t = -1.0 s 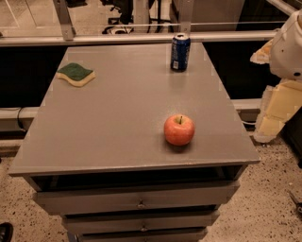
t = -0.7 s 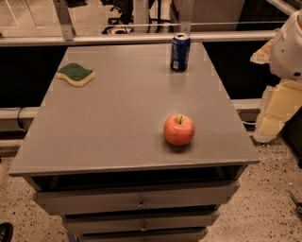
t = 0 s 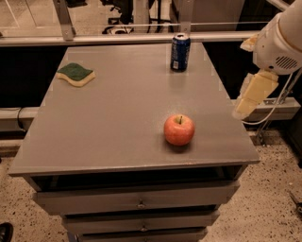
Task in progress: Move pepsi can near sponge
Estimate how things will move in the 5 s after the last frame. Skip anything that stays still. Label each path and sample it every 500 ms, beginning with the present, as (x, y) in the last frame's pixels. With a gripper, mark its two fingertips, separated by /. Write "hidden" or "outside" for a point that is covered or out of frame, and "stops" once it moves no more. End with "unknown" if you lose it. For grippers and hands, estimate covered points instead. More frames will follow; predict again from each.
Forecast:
blue pepsi can: (180, 52) (180, 52) (180, 52) (180, 52) (180, 52) (180, 52) (180, 52) (180, 52) (180, 52) (177, 51) (175, 49)
robot gripper: (237, 116)/(242, 46) (218, 91)/(233, 31) (204, 76)/(227, 27) (195, 69)/(224, 29) (189, 69)/(219, 32) (176, 64)/(203, 35) (170, 61)/(195, 36) (169, 59)/(190, 37) (167, 56)/(185, 37) (164, 53)/(177, 38) (161, 49)/(170, 39)

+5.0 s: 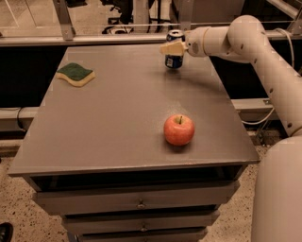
blue pepsi can: (175, 49) (168, 37) (155, 42) (135, 47) (114, 49) (106, 54) (101, 60) stops
robot gripper: (161, 49)/(170, 39) (155, 36)/(164, 27) (141, 42)/(151, 32) (121, 48)/(131, 37) (99, 50)/(109, 38) (91, 55)/(101, 44) (86, 60)/(96, 49) (85, 63)/(97, 46) (85, 67)/(103, 36) (107, 63)/(126, 26) (128, 59)/(150, 15)

